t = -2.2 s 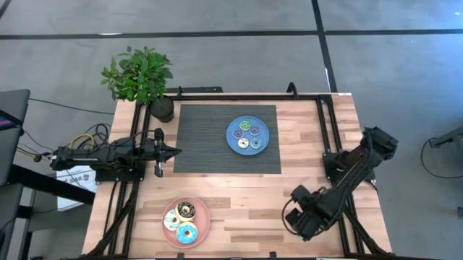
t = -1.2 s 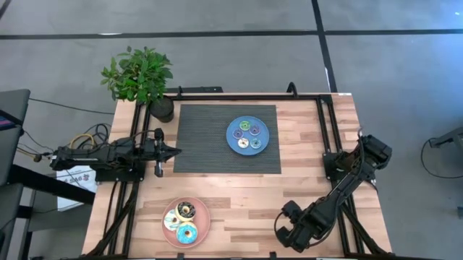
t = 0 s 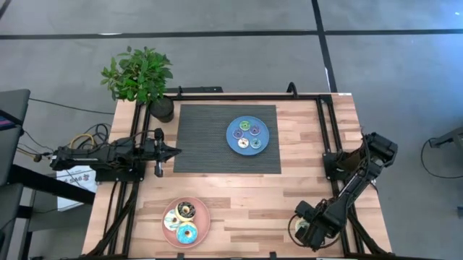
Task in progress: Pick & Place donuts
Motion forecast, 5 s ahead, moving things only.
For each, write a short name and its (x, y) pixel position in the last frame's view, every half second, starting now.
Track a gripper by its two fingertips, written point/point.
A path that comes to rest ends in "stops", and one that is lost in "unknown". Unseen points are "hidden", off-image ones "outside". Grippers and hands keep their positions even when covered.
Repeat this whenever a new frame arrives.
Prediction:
light green frosted donut: (305, 225) (306, 224) (306, 224) (306, 224) (306, 223) (291, 221) (239, 217) (205, 217) (197, 220) (197, 214) (198, 214)
robot's right gripper: (306, 232)/(317, 217) (307, 227)/(318, 212) (307, 224)/(319, 211) (308, 224)/(317, 213) (309, 223)/(314, 217) (301, 221)/(304, 218) (240, 206)/(241, 203) (204, 217)/(205, 213) (199, 216)/(201, 212) (199, 216)/(203, 209) (205, 212)/(209, 202)

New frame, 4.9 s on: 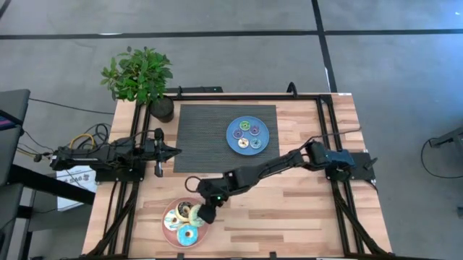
robot's right gripper: (201, 217)/(206, 208) (236, 194)/(236, 185) (262, 172)/(262, 171) (278, 161)/(278, 161) (291, 165)/(291, 165) (292, 159)/(292, 159) stops

